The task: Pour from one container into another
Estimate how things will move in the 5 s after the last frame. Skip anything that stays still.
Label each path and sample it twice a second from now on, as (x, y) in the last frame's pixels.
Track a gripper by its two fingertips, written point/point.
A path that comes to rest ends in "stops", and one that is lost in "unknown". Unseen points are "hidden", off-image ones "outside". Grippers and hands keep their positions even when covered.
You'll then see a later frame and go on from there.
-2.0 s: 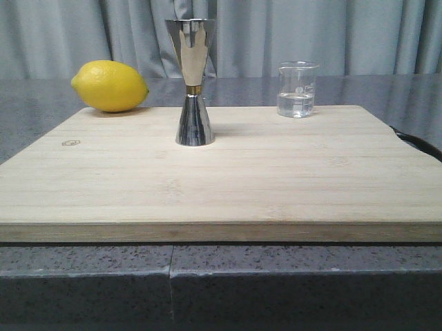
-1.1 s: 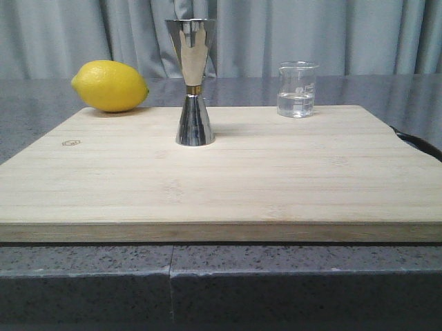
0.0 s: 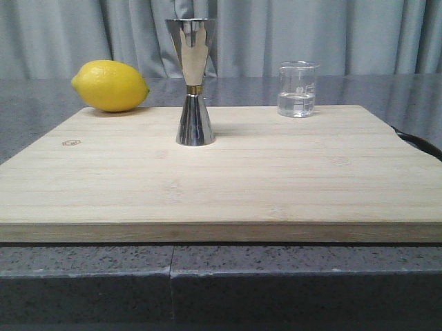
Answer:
robot's left gripper: outside outside outside outside outside outside (30, 19)/(39, 18) (90, 57)/(94, 55) (134, 58)/(140, 61) (207, 68)/(217, 69) (216, 66)/(226, 66)

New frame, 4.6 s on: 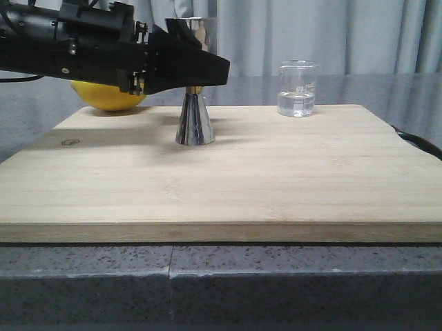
steel double-cone jigger: (193, 82) (193, 80) (193, 74) (190, 55) (191, 44) stops
robot's left gripper: (214, 68)/(224, 68) (217, 66)/(225, 66) (219, 57)/(225, 56) (217, 30)/(224, 30) (223, 14)/(230, 13) stops
robot's right gripper: outside outside outside outside outside outside (345, 30)/(397, 22) (291, 86)/(339, 80) (275, 97)/(319, 92) (265, 98)/(306, 93) (261, 96)/(295, 92)

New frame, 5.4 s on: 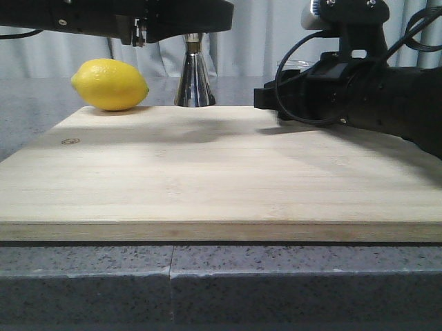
small clear glass beaker: (296, 90) (304, 46) hidden hidden hidden hidden hidden hidden hidden hidden hidden
robot's right gripper: (265, 95)/(291, 92) (276, 55)/(304, 50) outside outside outside outside outside outside outside stops

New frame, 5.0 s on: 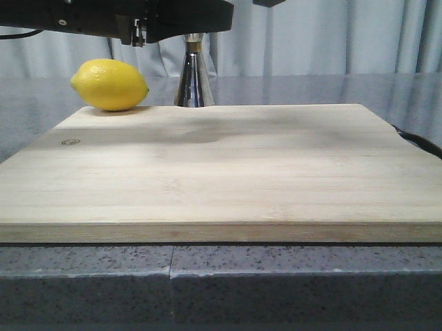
small clear glass beaker: hidden hidden hidden hidden hidden hidden hidden hidden (372, 26) (354, 62) (347, 90)
robot's right gripper: outside outside outside outside outside outside outside outside (339, 39)/(358, 36) (323, 80)/(336, 74) (318, 107)/(331, 99)

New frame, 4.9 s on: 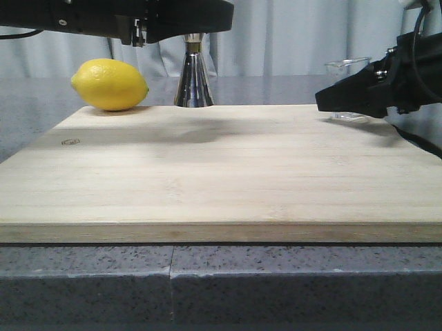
steel double-cone jigger: (193, 41) (193, 41) (193, 41) (193, 41) (193, 41) (193, 41) (193, 41) (193, 41) (193, 41) (193, 41) (198, 57)
small clear glass beaker: (349, 90) (338, 92) stops
robot's left gripper: (223, 12)/(230, 11) (223, 12)/(230, 11) (223, 12)/(230, 11) (223, 12)/(230, 11) (223, 12)/(230, 11) (223, 12)/(230, 11) (223, 12)/(230, 11) (223, 12)/(230, 11) (223, 12)/(230, 11) (223, 12)/(230, 11) (225, 31)/(232, 32)
robot's right gripper: (319, 105)/(331, 96) (308, 108)/(321, 100) (302, 115)/(321, 103) (323, 105)/(350, 101) (341, 94)/(376, 93) (384, 54)/(427, 55) (400, 24)/outside outside outside stops

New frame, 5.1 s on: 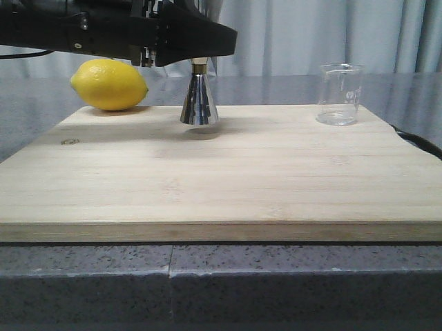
steel double-cone jigger: (199, 61) (201, 73) (202, 77) stops
robot's left gripper: (227, 36)/(233, 37) (229, 57)/(236, 59) (228, 57)/(237, 59) (224, 58)/(236, 64) (153, 27)/(167, 41) outside outside stops

